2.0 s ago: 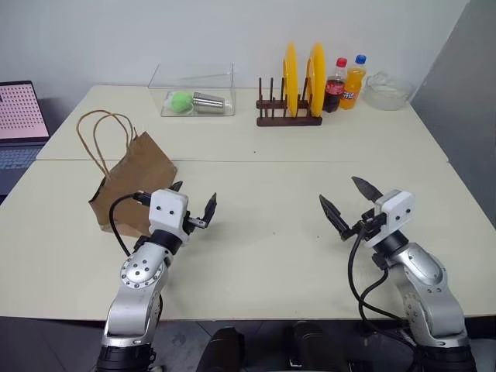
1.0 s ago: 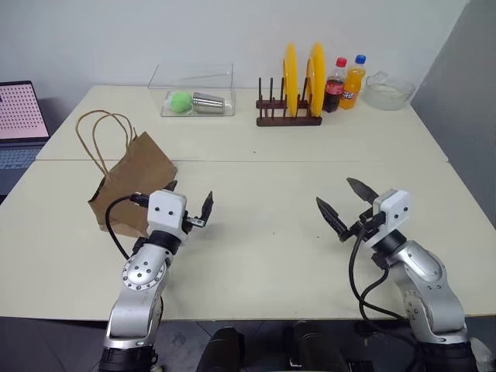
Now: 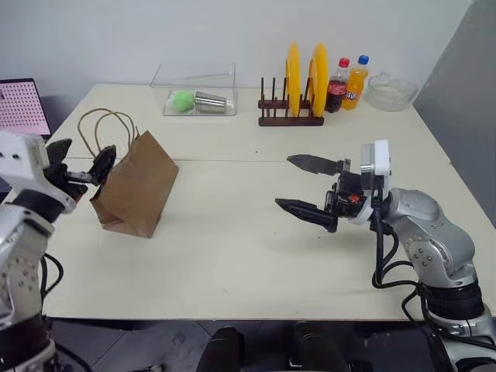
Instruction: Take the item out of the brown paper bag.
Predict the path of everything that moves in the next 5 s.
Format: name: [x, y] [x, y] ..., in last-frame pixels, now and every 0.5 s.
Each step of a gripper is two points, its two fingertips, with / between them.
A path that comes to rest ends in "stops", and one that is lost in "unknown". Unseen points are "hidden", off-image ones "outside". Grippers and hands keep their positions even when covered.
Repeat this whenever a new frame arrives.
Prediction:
brown paper bag: [133, 183] [133, 183] [133, 183] [146, 168] [194, 148] [241, 153] [260, 158] [265, 162] [262, 163] stops
left gripper: [72, 139]/[115, 145] [82, 128]/[121, 133] [118, 124]/[123, 127] [135, 93]/[137, 96] [196, 72]/[199, 75] [257, 81]/[259, 84] [279, 92]/[281, 95] [278, 98]/[281, 106] [257, 97]/[264, 112] [236, 95]/[247, 118] [209, 127]/[228, 147]
right gripper: [275, 200]/[287, 158] [274, 202]/[282, 153] [274, 201]/[281, 152] [283, 207]/[294, 160] [297, 210]/[319, 171] [306, 212]/[336, 179] [307, 218]/[338, 187] [303, 219]/[335, 188] [297, 215]/[328, 183] [291, 211]/[322, 177] [298, 176]/[329, 142]

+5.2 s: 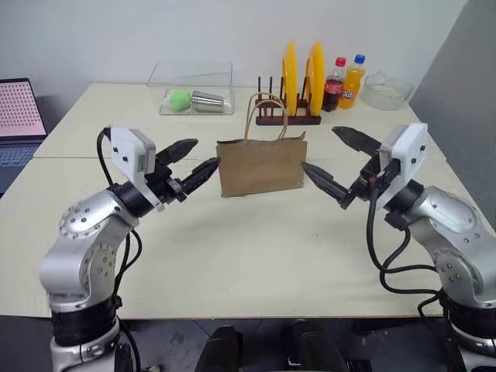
brown paper bag: [260, 164] [260, 164] [259, 168] [264, 189] [271, 208] stops
left gripper: [198, 140]/[221, 158] [208, 177]/[233, 197] [218, 193]/[240, 214] [219, 202]/[239, 224] [222, 197]/[242, 222] [240, 202]/[248, 245] [268, 235]/[261, 278] [286, 258]/[275, 288] [287, 268]/[281, 279] [284, 265]/[278, 276] [284, 257]/[275, 277]
right gripper: [301, 162]/[332, 129] [296, 123]/[308, 106] [291, 132]/[293, 127] [289, 166]/[290, 163] [285, 166]/[286, 163] [303, 241]/[310, 208] [317, 289]/[329, 249] [326, 304]/[340, 264] [327, 302]/[342, 262] [322, 299]/[337, 260] [316, 298]/[331, 257]

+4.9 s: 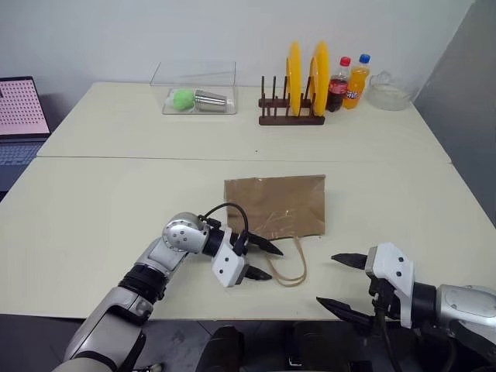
brown paper bag: [274, 211] [275, 210] [276, 209] [277, 215] [277, 215] [277, 215] [277, 215] [277, 215] [277, 214] [276, 208] [277, 195]
left gripper: [284, 255]/[273, 277] [287, 263]/[281, 273] [288, 263]/[283, 270] [285, 263]/[277, 283] [285, 261]/[276, 280] [284, 259]/[275, 277] [286, 258]/[279, 274] [289, 259]/[284, 267] [291, 255]/[289, 259] [294, 235]/[293, 238] [296, 198]/[295, 201]
right gripper: [316, 298]/[331, 257] [316, 299]/[330, 257] [316, 303]/[329, 260] [314, 303]/[327, 261] [313, 304]/[326, 261] [313, 304]/[325, 262] [312, 303]/[325, 261] [312, 301]/[325, 258] [311, 299]/[325, 255] [312, 295]/[325, 251] [315, 297]/[324, 249]

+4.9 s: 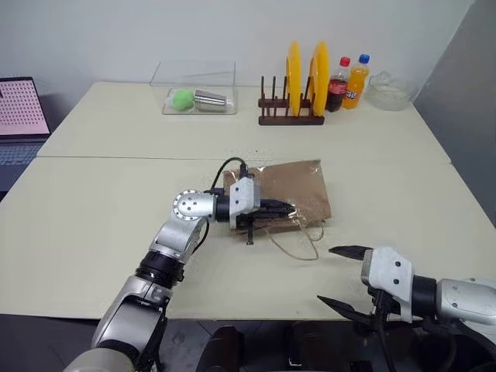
brown paper bag: [277, 200] [277, 195] [277, 195] [277, 195] [277, 190] [275, 185] [274, 191] [274, 190] [273, 193] [272, 187] [278, 202]
white jar with blue label: hidden hidden hidden hidden [279, 191] [277, 189] [277, 191] [278, 193] [279, 195] [274, 194] [270, 167]
left gripper: [295, 207]/[295, 211] [296, 198]/[295, 201] [296, 199]/[295, 202] [296, 199]/[295, 202] [301, 133]/[301, 136] [291, 125]/[291, 128] [297, 133]/[296, 136] [295, 137]/[295, 140] [292, 137]/[291, 140] [277, 130]/[277, 133] [271, 125]/[270, 128]
right gripper: [317, 296]/[329, 250] [309, 286]/[316, 249] [301, 273]/[306, 250] [294, 260]/[295, 250] [298, 270]/[298, 267] [288, 272]/[289, 255] [305, 241]/[313, 207] [276, 211]/[279, 176] [273, 209]/[269, 183] [272, 208]/[267, 181] [271, 185]/[267, 148]

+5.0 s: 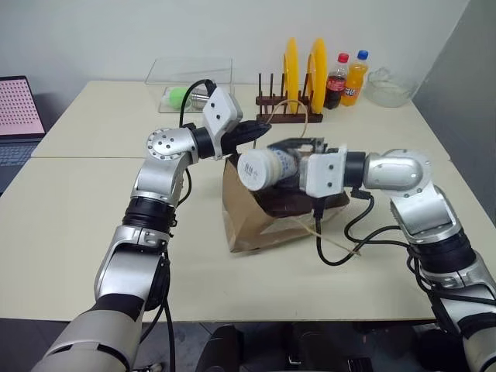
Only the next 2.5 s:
brown paper bag: [278, 202] [264, 194] stops
white jar with blue label: [270, 167] [343, 76] [362, 156] [358, 177] [360, 180] [361, 179]
right gripper: [271, 185]/[267, 148] [328, 102]/[342, 60] [358, 171]/[363, 146] [355, 190]/[362, 160] [349, 187]/[360, 151] [305, 218]/[333, 180]

